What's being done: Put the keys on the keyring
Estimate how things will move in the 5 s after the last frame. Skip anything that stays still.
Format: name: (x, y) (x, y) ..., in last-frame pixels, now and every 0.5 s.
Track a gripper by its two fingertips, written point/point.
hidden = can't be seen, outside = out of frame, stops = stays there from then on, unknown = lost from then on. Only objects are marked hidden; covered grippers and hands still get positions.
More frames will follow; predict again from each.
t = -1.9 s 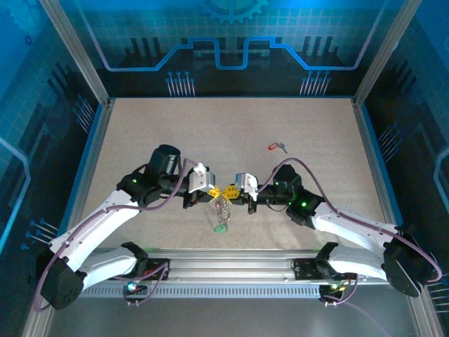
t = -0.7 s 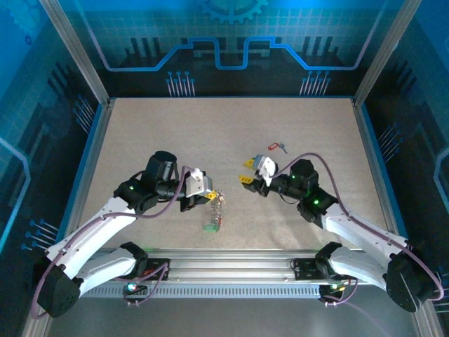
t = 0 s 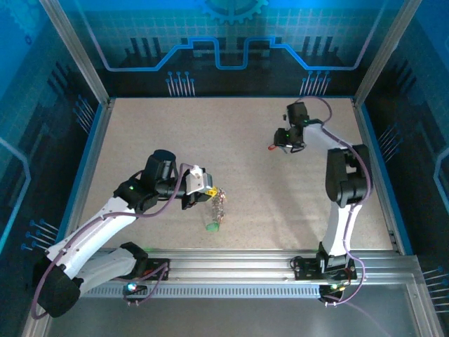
key with red tag: (278, 147) (278, 147) (283, 158) hidden (285, 161) (282, 166) (278, 174) (274, 195) stops
robot's right gripper: (278, 142)/(287, 143) (272, 147)/(284, 146) (280, 157)/(287, 157) (275, 177)/(283, 177) (275, 156)/(284, 158) (272, 162)/(283, 164) (264, 176)/(275, 178) (269, 192)/(279, 192) (274, 191)/(280, 191) stops

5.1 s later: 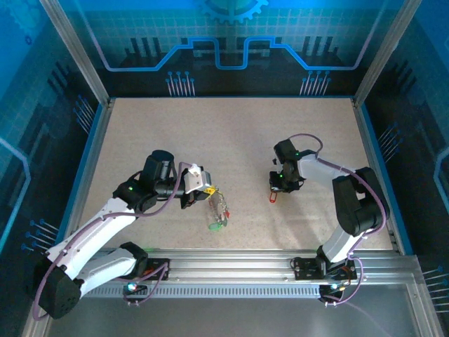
key with red tag: (274, 194) (271, 194) (247, 187) (235, 186) (226, 187) (227, 186) (225, 187) (221, 187) (220, 188) (221, 187) (224, 184)
robot's left gripper: (214, 190)/(214, 190) (214, 190)/(214, 190) (214, 190)/(214, 190) (216, 188)/(216, 188) (217, 186)/(217, 186) (217, 185)/(217, 185) (215, 183)/(215, 183) stops
robot's right gripper: (274, 190)/(277, 190) (273, 189)/(273, 189) (248, 184)/(248, 183) (237, 183)/(237, 183) (226, 183)/(226, 183) (227, 182)/(228, 181) (228, 183)/(229, 182) (223, 183)/(223, 183) (221, 182)/(221, 182) (222, 181)/(222, 180) (225, 180)/(225, 179)

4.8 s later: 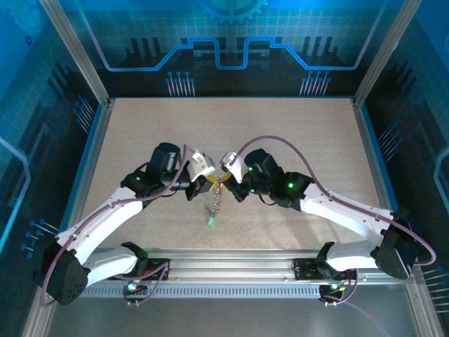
large metal keyring with keys: (216, 201) (218, 197) (219, 200) (221, 204) (221, 205) (222, 206) (221, 206) (219, 207) (221, 208) stops
key with red tag: (222, 185) (227, 183) (227, 187) (227, 190) (227, 192) (228, 192) (228, 192) (226, 192) (226, 194) (226, 196) (227, 198)
robot's left gripper: (216, 182)/(216, 182) (217, 179)/(217, 180) (217, 179)/(217, 180) (219, 187)/(219, 188) (220, 190)/(220, 190) (221, 190)/(221, 190) (221, 190)/(221, 190) (221, 190)/(221, 190) (220, 189)/(220, 194) stops
robot's right gripper: (224, 180)/(224, 179) (231, 179)/(234, 176) (234, 181)/(238, 173) (229, 191)/(229, 184) (225, 195)/(226, 189) (229, 195)/(230, 186) (226, 192)/(226, 189) (223, 193)/(223, 189) (225, 194)/(225, 193) stops

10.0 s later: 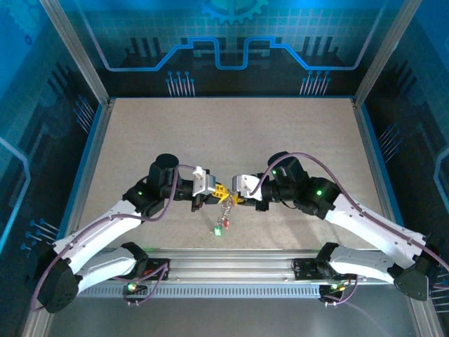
robot's left gripper: (228, 194)/(228, 195) (230, 193)/(230, 193) (231, 191)/(231, 191) (231, 190)/(231, 190) (231, 191)/(231, 191) (231, 192)/(231, 192) (228, 185)/(228, 192) (227, 190)/(228, 195) (227, 193)/(227, 193) (226, 190)/(226, 191) (227, 188)/(227, 189)

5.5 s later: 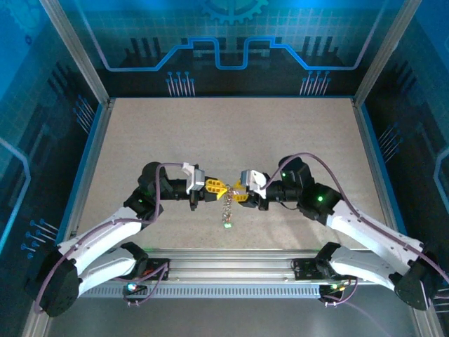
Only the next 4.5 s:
large metal keyring with keys: (227, 205) (228, 202) (228, 198) (230, 194) (233, 192) (234, 191) (233, 194) (232, 198) (230, 203) (229, 207)
key with red tag: (234, 192) (232, 195) (231, 196) (232, 192) (236, 185) (238, 181) (236, 184) (234, 189) (234, 195) (233, 201)
robot's right gripper: (234, 196)/(234, 188) (230, 208)/(233, 196) (227, 199)/(230, 192) (230, 196)/(231, 194) (235, 195)/(236, 194) (238, 193)/(239, 192) (237, 196)/(237, 194) (233, 194)/(234, 192) (235, 192)/(235, 191) (238, 186)/(238, 185)

